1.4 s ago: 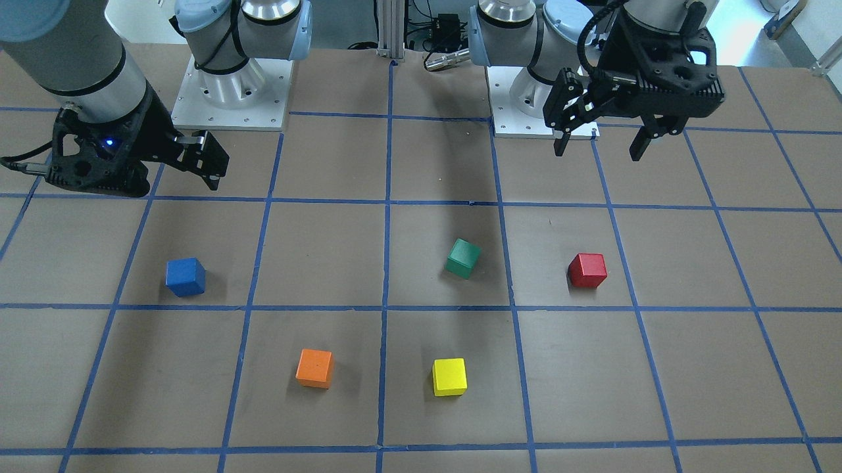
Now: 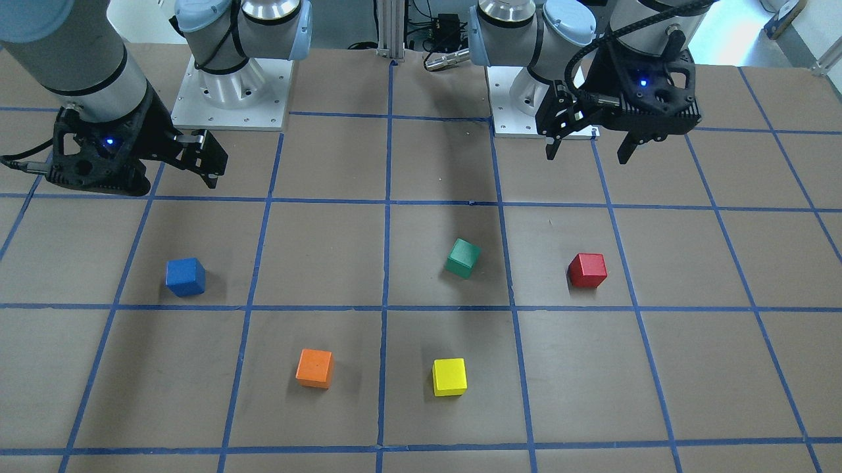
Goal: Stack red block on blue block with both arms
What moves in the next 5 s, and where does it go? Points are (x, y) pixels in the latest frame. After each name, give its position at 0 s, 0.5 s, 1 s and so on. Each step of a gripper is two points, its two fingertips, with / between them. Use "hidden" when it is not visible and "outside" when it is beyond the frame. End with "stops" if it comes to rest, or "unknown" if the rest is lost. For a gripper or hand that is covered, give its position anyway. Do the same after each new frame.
red block: (588, 271) (588, 271) (588, 271) (588, 271) (587, 271) (576, 270) (471, 267) (432, 275) (393, 284) (364, 290) (364, 290)
robot's left gripper: (618, 161)/(553, 158) (644, 206)/(586, 201) (638, 252)/(589, 246) (617, 266)/(572, 261) (611, 270)/(570, 267) (595, 273)/(569, 271) (491, 266)/(461, 264) (396, 261)/(367, 259) (383, 282)/(355, 280) (406, 296)/(355, 293) (507, 278)/(448, 266)

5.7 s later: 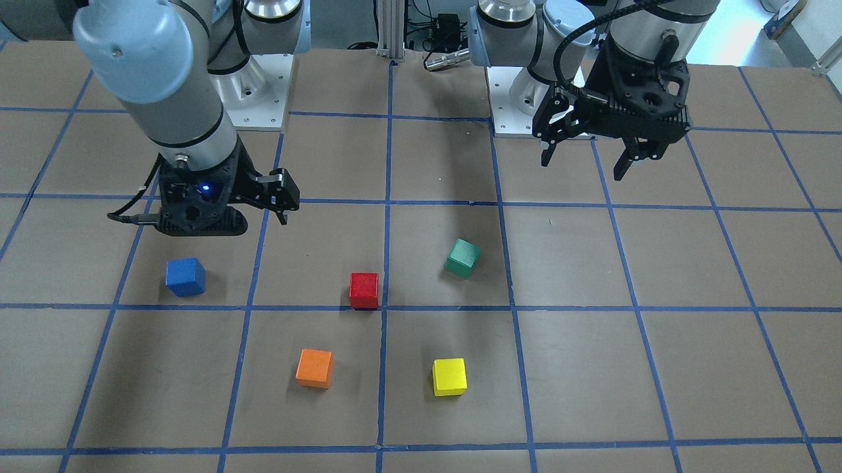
red block: (364, 290) (364, 290) (364, 290) (364, 290) (364, 290) (364, 290) (364, 290) (364, 290) (364, 291) (345, 291) (288, 288)
robot's left gripper: (612, 178)/(546, 165) (620, 169)/(554, 165) (624, 169)/(558, 166) (623, 171)/(557, 168) (622, 171)/(556, 168) (626, 168)/(560, 165) stops
robot's right gripper: (282, 219)/(220, 219) (324, 238)/(265, 242) (367, 260)/(312, 261) (391, 265)/(339, 267) (394, 271)/(344, 271) (393, 278)/(345, 278) (391, 283)/(343, 283) (390, 285)/(344, 285) (384, 288)/(354, 288) (370, 290)/(341, 289) (307, 284)/(275, 281)

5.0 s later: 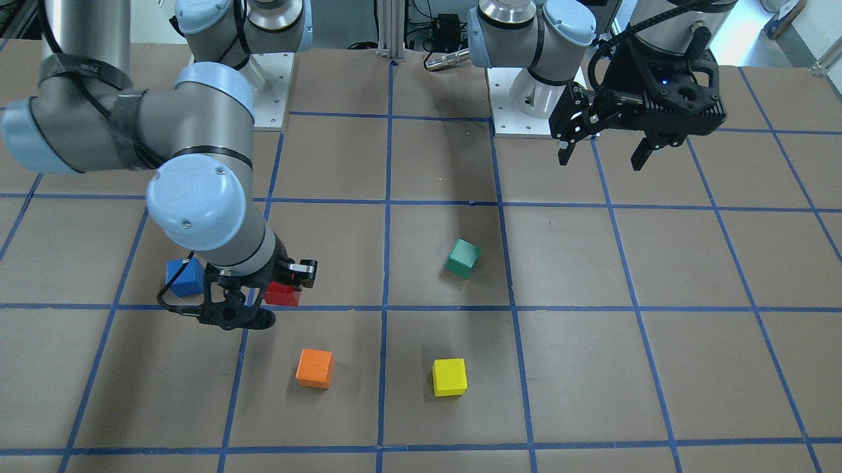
red block: (283, 288) (232, 279) (180, 271) (171, 268) stops
robot's right gripper: (300, 284)/(268, 281) (233, 281)/(200, 279) (195, 268)/(162, 269) (181, 265)/(150, 268) (187, 264)/(156, 267) (190, 262)/(160, 265) (192, 261)/(162, 264) (193, 261)/(162, 264) (197, 261)/(150, 266) (174, 257)/(116, 262) (184, 231)/(116, 231)

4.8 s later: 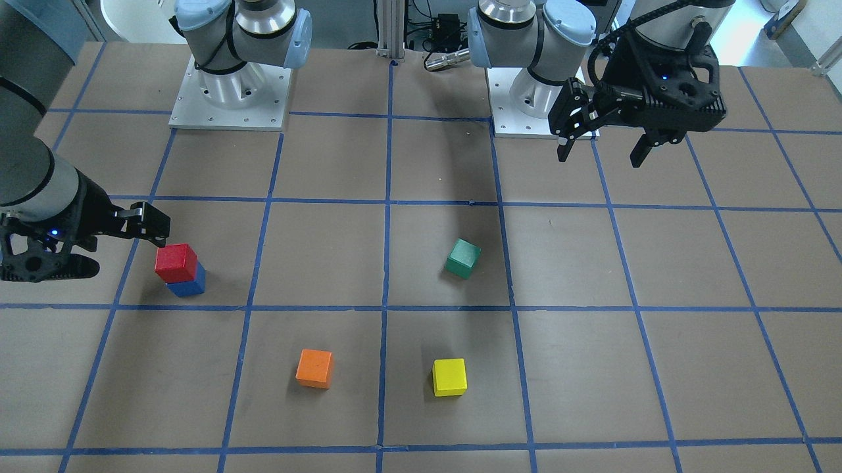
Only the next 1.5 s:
robot's right gripper: (164, 243)/(101, 246) (215, 219)/(147, 217) (216, 209)/(149, 205) (221, 199)/(156, 196)

